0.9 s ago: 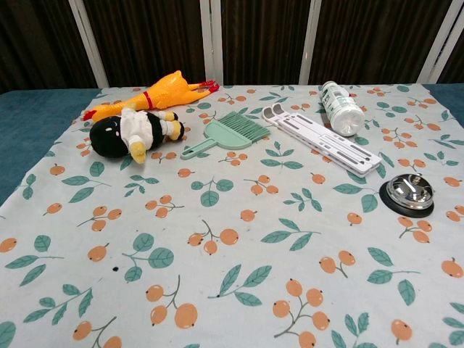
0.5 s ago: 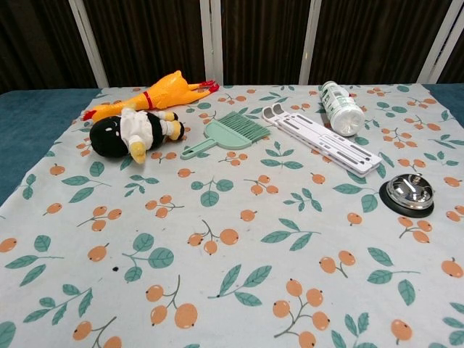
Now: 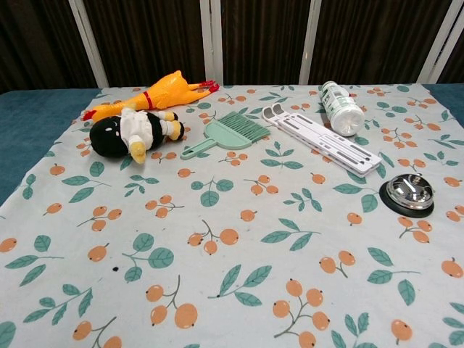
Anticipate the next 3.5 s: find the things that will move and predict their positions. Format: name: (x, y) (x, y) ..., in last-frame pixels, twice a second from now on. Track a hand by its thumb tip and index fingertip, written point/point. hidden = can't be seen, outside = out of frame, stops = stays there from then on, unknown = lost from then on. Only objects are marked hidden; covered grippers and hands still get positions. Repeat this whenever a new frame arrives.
right robot hand: outside outside (454, 140)/(400, 112) (414, 167)/(369, 143) (398, 180)/(355, 157) (400, 151)/(356, 125) outside outside

